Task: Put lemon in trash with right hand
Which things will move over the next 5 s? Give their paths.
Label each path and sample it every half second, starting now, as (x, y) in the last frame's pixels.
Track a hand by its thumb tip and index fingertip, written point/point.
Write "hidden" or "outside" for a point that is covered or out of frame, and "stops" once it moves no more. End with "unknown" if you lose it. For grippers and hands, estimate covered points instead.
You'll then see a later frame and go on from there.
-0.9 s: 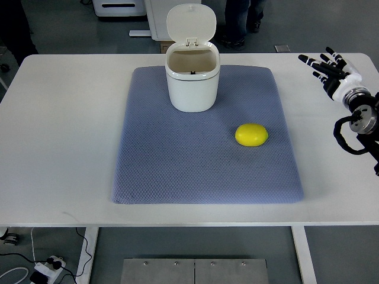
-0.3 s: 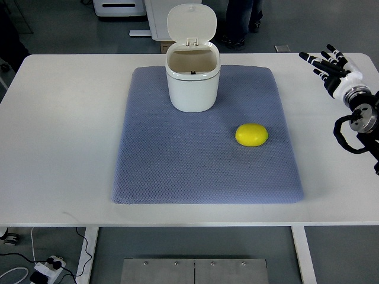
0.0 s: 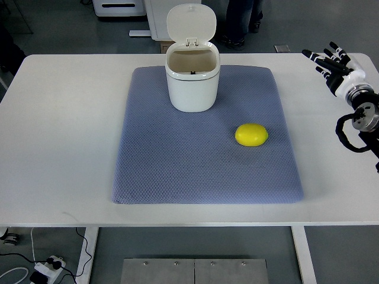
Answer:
black and white robot hand: (303, 51)/(330, 43) (310, 48)/(339, 38) (310, 64)/(337, 49) (304, 90)/(326, 55) (294, 133)/(304, 86) (274, 151)/(280, 103) (259, 148)/(263, 106) (256, 147)/(256, 110) (253, 146)/(252, 114) (249, 147)/(247, 116) (246, 148)/(243, 120)

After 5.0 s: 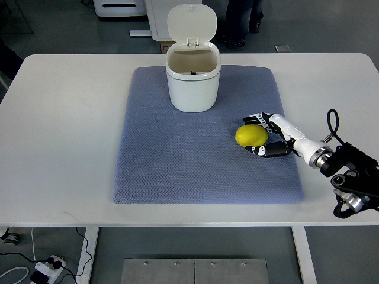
yellow lemon: (252, 135) (252, 134) (263, 117) (289, 74) (278, 54) (237, 47) (214, 45) (195, 44) hidden hidden hidden
black and white robot hand: (246, 148)/(243, 120) (245, 143)/(243, 121) (256, 126)/(255, 104) (282, 82)/(283, 59) (270, 62)/(272, 39) (229, 55)/(231, 32) (206, 53)/(208, 30) (187, 53)/(191, 27) (188, 63)/(201, 15) (189, 66)/(203, 14) (209, 70)/(222, 19)

